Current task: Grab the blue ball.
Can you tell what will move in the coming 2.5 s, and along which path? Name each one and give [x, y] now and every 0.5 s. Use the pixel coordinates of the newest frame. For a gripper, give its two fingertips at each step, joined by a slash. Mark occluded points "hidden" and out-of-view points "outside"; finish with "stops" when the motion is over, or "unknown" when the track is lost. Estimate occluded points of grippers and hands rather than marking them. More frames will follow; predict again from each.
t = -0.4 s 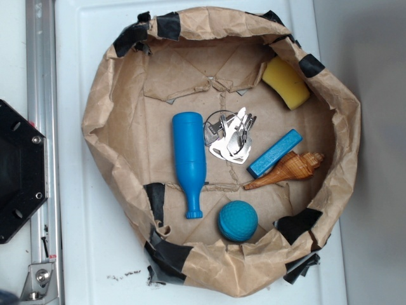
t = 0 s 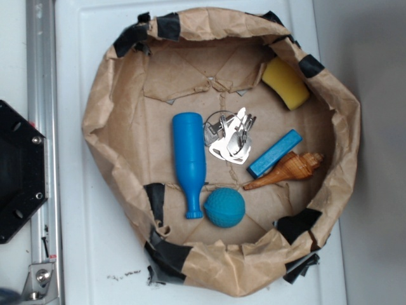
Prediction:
blue rectangular block: [274, 154] [274, 154] [274, 154] [272, 152] [269, 149] [267, 147]
robot's right gripper: outside [139, 90]/[132, 171] [235, 114]/[217, 177] [255, 148]/[237, 202] [234, 220]/[214, 256] [232, 201]/[219, 230]

